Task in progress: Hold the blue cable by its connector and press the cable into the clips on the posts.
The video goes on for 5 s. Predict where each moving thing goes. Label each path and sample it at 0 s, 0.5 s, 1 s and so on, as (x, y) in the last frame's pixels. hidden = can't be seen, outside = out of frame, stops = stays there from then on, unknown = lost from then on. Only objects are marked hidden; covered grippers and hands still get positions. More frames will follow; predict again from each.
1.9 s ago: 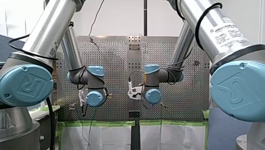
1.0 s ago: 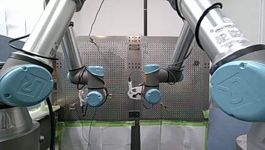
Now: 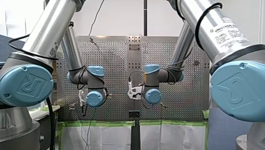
blue cable: (97, 110) (97, 110) (97, 110) (97, 110) (97, 111) (97, 111) (97, 110) (93, 107) (93, 101) (92, 92) (91, 83)
robot's left gripper: (104, 91) (104, 91) (104, 91) (104, 91) (104, 91) (105, 90) (105, 92) (101, 93) (99, 83) (99, 69) (97, 52)
robot's right gripper: (141, 89) (141, 89) (141, 89) (141, 89) (140, 96) (140, 97) (140, 97) (137, 92) (135, 75) (134, 57) (132, 45)

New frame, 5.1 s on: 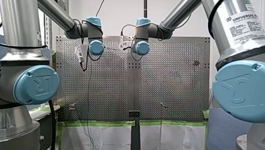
blue cable: (91, 81) (87, 79) (84, 77) (82, 77) (79, 77) (76, 77) (77, 77) (77, 77) (75, 77) (73, 78) (75, 79)
robot's left gripper: (96, 49) (91, 47) (86, 41) (84, 37) (83, 40) (79, 42) (83, 43) (84, 42) (82, 42) (84, 45) (83, 46)
robot's right gripper: (131, 47) (126, 47) (124, 42) (123, 41) (122, 42) (123, 41) (125, 41) (127, 45) (131, 40) (130, 44) (130, 44)

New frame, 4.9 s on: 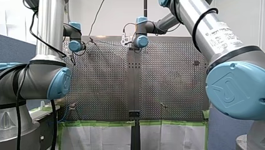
blue cable: (75, 78) (79, 81) (84, 84) (89, 84) (85, 80) (85, 80) (88, 82) stops
robot's left gripper: (83, 46) (84, 48) (85, 50) (86, 51) (85, 38) (91, 34) (90, 40) (90, 38) (89, 37) stops

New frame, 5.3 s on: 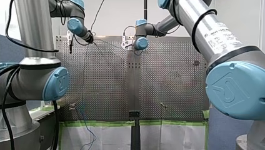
robot's left gripper: (91, 39) (100, 40) (108, 40) (100, 40) (100, 41) (101, 42) stops

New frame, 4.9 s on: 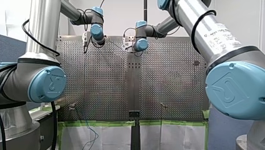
blue cable: (88, 83) (87, 82) (85, 80) (85, 77) (87, 76) (90, 75) (93, 75) (96, 75) (99, 75) (102, 76) (105, 77)
robot's left gripper: (102, 42) (104, 47) (106, 55) (109, 65) (113, 74) (117, 79) (119, 86) (122, 95) (126, 101) (133, 105) (140, 107)
robot's right gripper: (131, 50) (132, 55) (134, 64) (137, 71) (140, 77) (144, 83) (148, 91) (156, 106) (165, 113) (173, 112) (177, 109)

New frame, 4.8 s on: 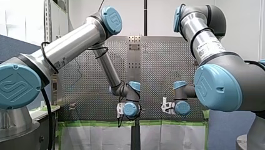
blue cable: (104, 77) (106, 77) (108, 78) (110, 79) (111, 80) (112, 80) stops
robot's left gripper: (138, 108) (144, 109) (148, 112) (152, 109) (155, 109) (155, 106) (156, 110) (157, 110) (161, 110) (161, 107) (155, 105)
robot's right gripper: (175, 110) (179, 111) (183, 113) (188, 110) (187, 107) (190, 105) stops

